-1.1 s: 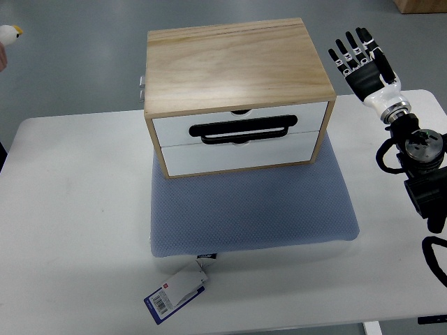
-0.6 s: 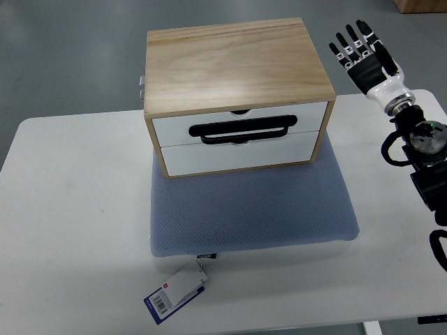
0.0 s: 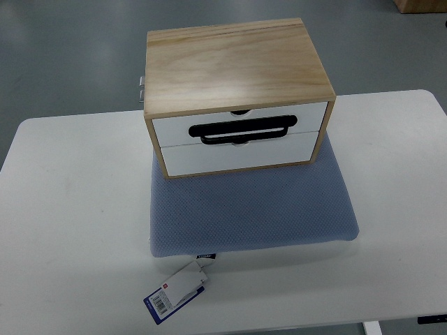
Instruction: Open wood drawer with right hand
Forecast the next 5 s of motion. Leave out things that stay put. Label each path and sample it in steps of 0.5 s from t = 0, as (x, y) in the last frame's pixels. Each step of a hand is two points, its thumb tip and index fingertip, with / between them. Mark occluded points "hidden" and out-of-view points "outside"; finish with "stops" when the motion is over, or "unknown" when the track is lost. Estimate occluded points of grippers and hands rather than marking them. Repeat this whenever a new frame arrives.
white-front wooden drawer with black handle: (241, 121) (241, 121) (241, 121) (241, 121) (241, 121) (241, 121) (241, 123) (242, 131) (244, 138) (246, 145) (247, 149)
black and white robot hand: outside (248, 96)/(208, 50) (239, 115)/(204, 71) (225, 148)/(197, 106) (231, 164)/(206, 125) (249, 170)/(225, 132) (258, 177)/(234, 141) (262, 188)/(234, 153) (264, 201)/(230, 169) (270, 214)/(231, 184) (277, 222)/(232, 192)

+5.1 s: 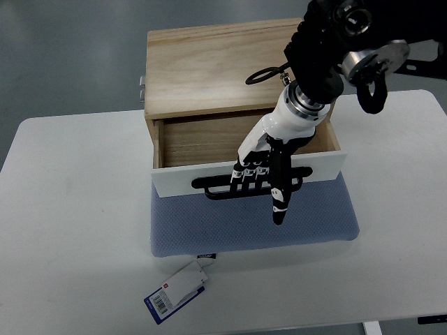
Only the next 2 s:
black and white robot hand: (278, 223)/(233, 193) (274, 119)/(232, 77) outside (383, 0)/(374, 0) (373, 6)/(363, 9)

